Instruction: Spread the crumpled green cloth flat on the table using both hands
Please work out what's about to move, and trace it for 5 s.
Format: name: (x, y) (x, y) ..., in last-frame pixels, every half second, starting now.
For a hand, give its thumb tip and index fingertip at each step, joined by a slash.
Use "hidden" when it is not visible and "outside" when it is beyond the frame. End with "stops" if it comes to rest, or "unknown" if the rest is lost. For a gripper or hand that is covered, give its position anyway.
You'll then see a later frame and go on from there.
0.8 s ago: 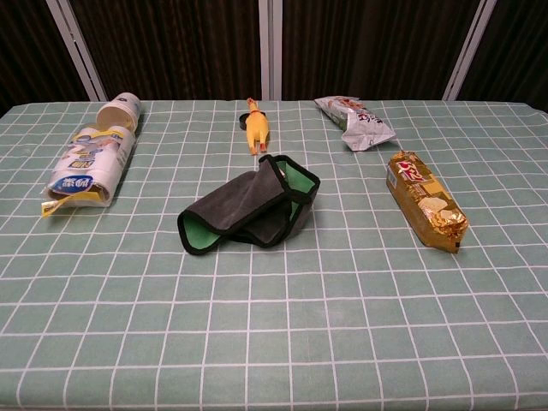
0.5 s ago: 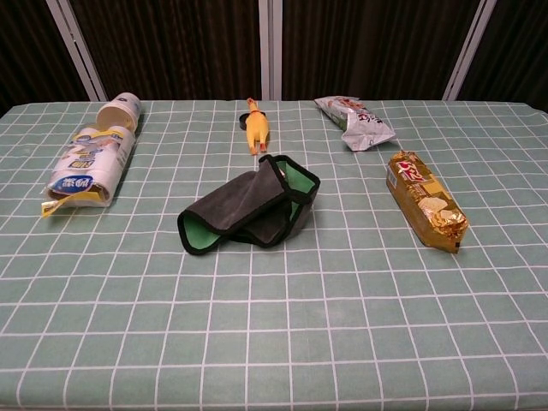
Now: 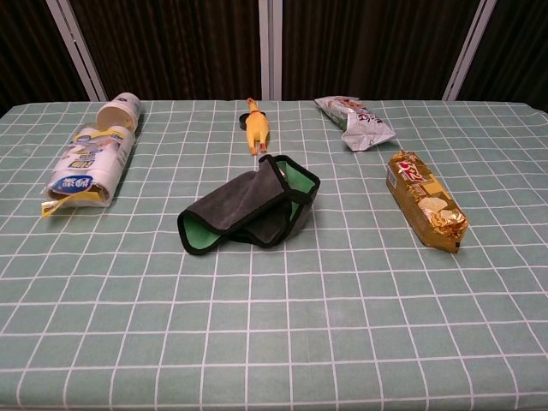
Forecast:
green and grey cloth: (252, 204) (252, 204) (252, 204) (252, 204) (250, 200) (240, 181) (229, 129) (226, 95) (214, 101) (209, 108) (208, 109)
left robot hand: outside outside outside outside outside outside outside (38, 107)/(53, 50) (75, 120)/(87, 72) (122, 144)/(129, 106) (143, 156)/(141, 129)
right robot hand: outside (464, 193)/(438, 154) (377, 200)/(352, 168) (311, 203)/(288, 178) (303, 182)/(290, 167) (281, 120)/(275, 109) (255, 46)/(251, 31) outside outside outside outside

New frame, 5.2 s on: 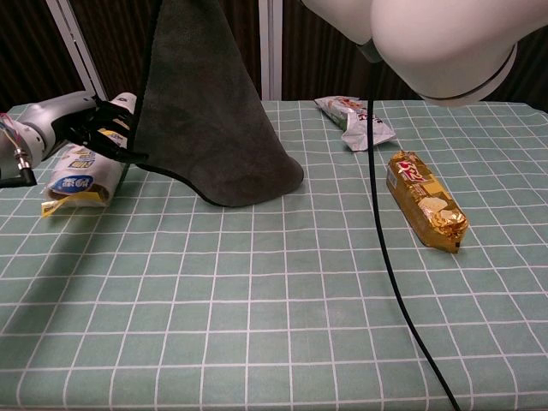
green and grey cloth: (207, 109) (207, 105) (205, 96) (214, 76) (211, 73) (218, 140) (219, 184) (221, 205) (220, 218) (223, 224) (224, 227)
left robot hand: (147, 158)/(141, 137) (140, 145)/(137, 137) (110, 102)/(103, 92) (96, 57)/(91, 47) (90, 45)/(84, 36) (89, 120)/(85, 111) (96, 192)/(92, 182) (104, 233)/(99, 224) (107, 260)/(133, 224) (104, 251)/(134, 200) (49, 205)/(72, 149)
right robot hand: outside outside outside outside outside (301, 97)/(300, 85) (319, 172)/(315, 161) (310, 228)/(307, 219) (305, 245)/(302, 239) (315, 280)/(289, 221) (399, 212)/(364, 141)

